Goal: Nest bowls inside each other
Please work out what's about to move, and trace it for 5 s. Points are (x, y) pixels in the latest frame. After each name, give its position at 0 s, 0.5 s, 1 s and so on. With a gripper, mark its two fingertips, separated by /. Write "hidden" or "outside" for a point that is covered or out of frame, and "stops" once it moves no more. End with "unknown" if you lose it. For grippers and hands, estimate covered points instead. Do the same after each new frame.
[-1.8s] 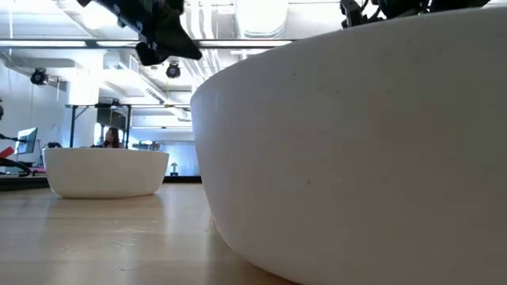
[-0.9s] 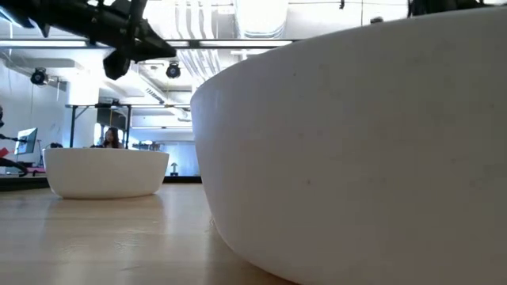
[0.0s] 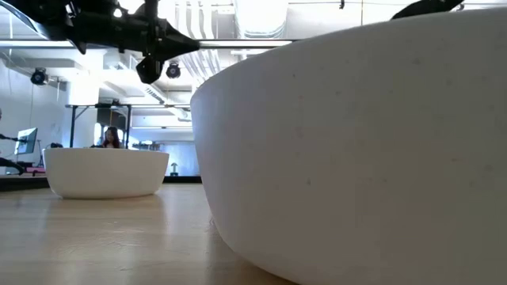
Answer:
white bowl: hidden hidden hidden hidden (303, 57) (274, 57) (274, 75) (269, 73) (268, 89) (271, 89) hidden
robot's left gripper: (197, 45)/(197, 45) (193, 39)/(193, 39) (193, 40)/(193, 40) (192, 39)/(192, 39) (186, 39)/(186, 39) (172, 30)/(172, 30) stops
robot's right gripper: (354, 150)/(366, 152) (360, 174)/(370, 173) (367, 179)/(367, 179) (329, 112)/(329, 112) (283, 31)/(283, 31) (273, 50)/(273, 50) (286, 80)/(286, 80) (271, 69)/(271, 69) (267, 92)/(267, 92) (270, 95)/(270, 95) (265, 91)/(264, 93)

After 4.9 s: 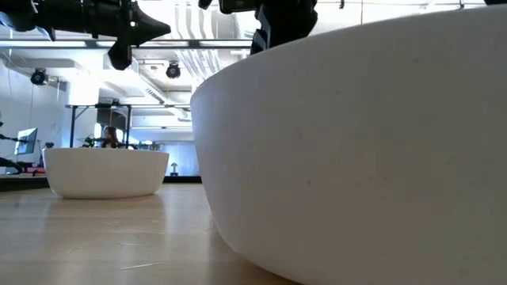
robot's left gripper: (169, 28)/(169, 28) (169, 28)/(169, 28) (170, 29)/(170, 29) (171, 30)/(171, 30) (171, 31)/(171, 31) (172, 32)/(172, 32) (172, 31)/(172, 31) (172, 32)/(172, 32) (175, 36)/(175, 36) (177, 41)/(177, 41) (177, 41)/(177, 41)
robot's right gripper: (267, 93)/(267, 94) (256, 67)/(255, 76) (251, 63)/(251, 63) (239, 58)/(239, 58) (235, 68)/(235, 68) (237, 79)/(237, 79) (230, 93)/(230, 95) (236, 106)/(233, 107) (233, 121)/(231, 122) (236, 130)/(235, 130) (234, 121)/(234, 121)

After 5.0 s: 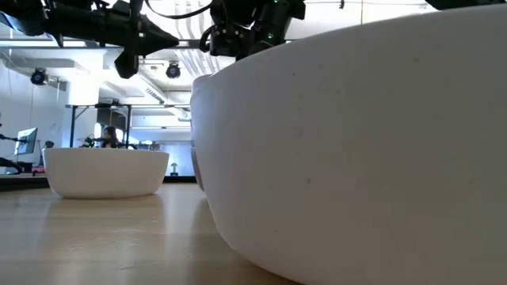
white bowl: (249, 112) (245, 114) (241, 115) (238, 116) (246, 122) hidden hidden hidden hidden hidden hidden
white bowl: (250, 173) (247, 174) (243, 174) (239, 174) (247, 174) hidden hidden hidden hidden hidden hidden
robot's left gripper: (177, 41)/(177, 41) (178, 42)/(178, 42) (178, 42)/(178, 42) (178, 42)/(178, 42) (178, 42)/(178, 42) (178, 42)/(178, 42) (178, 42)/(178, 42) (178, 42)/(178, 42) (157, 52)/(157, 52) (116, 125)/(116, 125) (118, 153)/(123, 149)
robot's right gripper: (234, 121)/(234, 121) (228, 118)/(227, 118) (225, 120)/(224, 121) (226, 118)/(226, 118) (242, 120)/(242, 120) (246, 122)/(246, 122) (261, 131)/(261, 131) (253, 120)/(251, 122) (262, 45)/(262, 51) (296, 38)/(298, 43) (316, 50)/(318, 54)

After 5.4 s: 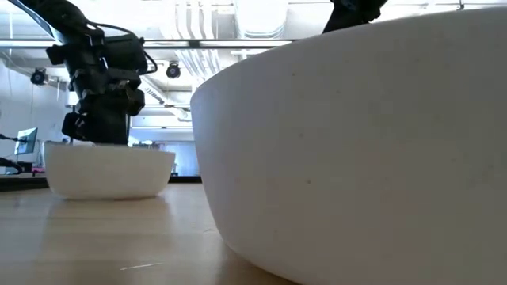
white bowl: (109, 171) (115, 153) (121, 135) (165, 59) (231, 22) (265, 39) (280, 56) hidden hidden hidden hidden
robot's left gripper: (114, 153)/(123, 144) (100, 171)/(108, 161) (102, 176)/(105, 172) (166, 92)/(166, 92) (232, 61)/(232, 61) (255, 98)/(255, 98) (266, 91)/(266, 91) (258, 120)/(258, 120) (256, 119)/(261, 114) (263, 100)/(275, 85) (214, 67)/(222, 55)
robot's right gripper: (316, 52)/(318, 56) (316, 53)/(318, 57) (317, 54)/(319, 58) (317, 55)/(319, 58) (331, 56)/(333, 59) (369, 29)/(371, 32) (375, 33)/(377, 36) (369, 38)/(370, 42) (367, 36)/(368, 40) (351, 37)/(352, 41) (278, 54)/(279, 59)

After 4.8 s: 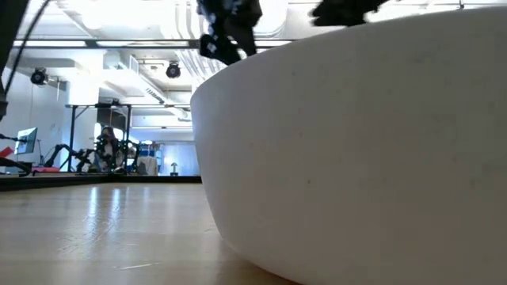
white bowl: hidden hidden hidden hidden hidden hidden hidden hidden hidden (440, 20) (367, 9)
robot's left gripper: (242, 73)/(252, 60) (184, 65)/(192, 50) (163, 58)/(171, 40) (167, 65)/(175, 48) (189, 61)/(195, 43) (192, 69)/(198, 51) (193, 67)/(199, 48) (193, 67)/(200, 48) (196, 64)/(202, 45) (194, 57)/(199, 37) (192, 54)/(198, 34)
robot's right gripper: (306, 27)/(307, 33) (249, 93)/(252, 97) (232, 115)/(235, 119) (317, 63)/(318, 68) (496, 72)/(495, 90) outside outside outside outside (504, 124)/(504, 124) (336, 47)/(336, 47)

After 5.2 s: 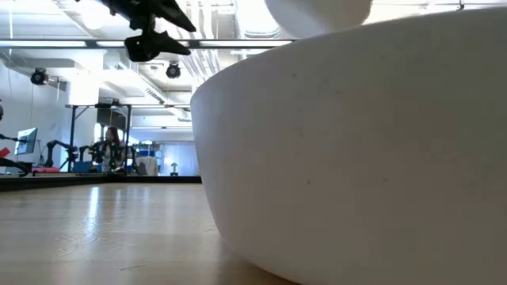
white bowl: (318, 2) (284, 61) (279, 70) (275, 79) hidden hidden hidden hidden hidden hidden hidden
robot's left gripper: (189, 52)/(194, 32) (165, 52)/(172, 35) (168, 60)/(176, 45) (166, 55)/(173, 39) (164, 57)/(171, 42) (164, 57)/(171, 42) (164, 57)/(171, 42) (164, 58)/(171, 43) (163, 62)/(170, 47) (161, 61)/(168, 46) (137, 58)/(140, 36)
robot's right gripper: (309, 50)/(309, 50) (283, 93)/(283, 93) (282, 100)/(282, 100) (280, 116)/(280, 116) (272, 107)/(274, 111) (265, 88)/(269, 95) (260, 87)/(260, 88) (260, 92)/(260, 92) (238, 84)/(238, 84) (235, 97)/(236, 97) (271, 66)/(271, 66)

